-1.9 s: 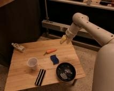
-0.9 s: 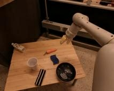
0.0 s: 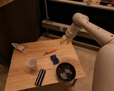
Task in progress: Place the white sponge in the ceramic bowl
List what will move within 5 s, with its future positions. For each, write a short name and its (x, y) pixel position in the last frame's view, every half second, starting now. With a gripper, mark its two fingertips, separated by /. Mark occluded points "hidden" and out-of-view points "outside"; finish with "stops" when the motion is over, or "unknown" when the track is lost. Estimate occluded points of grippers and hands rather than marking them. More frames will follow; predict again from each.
robot's right gripper: (60, 43)/(67, 43) (60, 43)/(67, 43) (60, 43)/(67, 43) (59, 43)/(66, 42) (57, 45)/(64, 44) (56, 47)/(63, 46) (55, 52)/(62, 50) (54, 55)/(60, 53) (52, 58)/(58, 55) (50, 57)/(58, 52) (49, 58)/(58, 53)

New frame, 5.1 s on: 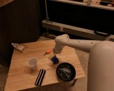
robot's right gripper: (49, 58)/(58, 53) (49, 60)/(58, 55) (49, 60)/(56, 56) (51, 60)/(55, 57) (50, 60)/(57, 57) (50, 58)/(59, 54) (48, 60)/(57, 55) (47, 61)/(55, 56) (47, 61)/(55, 56) stops

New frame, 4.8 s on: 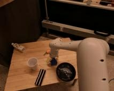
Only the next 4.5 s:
blue sponge: (53, 61) (53, 61) (53, 61) (53, 61) (54, 61) (54, 60) (56, 58) (61, 62) (64, 68) (68, 73)
robot's right gripper: (47, 62)/(56, 57) (47, 62)/(56, 57) (47, 62)/(56, 57) (49, 62)/(55, 59) (49, 62)/(55, 58) (50, 60)/(55, 57) (52, 58)/(58, 55) (57, 62)/(64, 59) (59, 71)/(71, 69) (57, 70)/(69, 68)

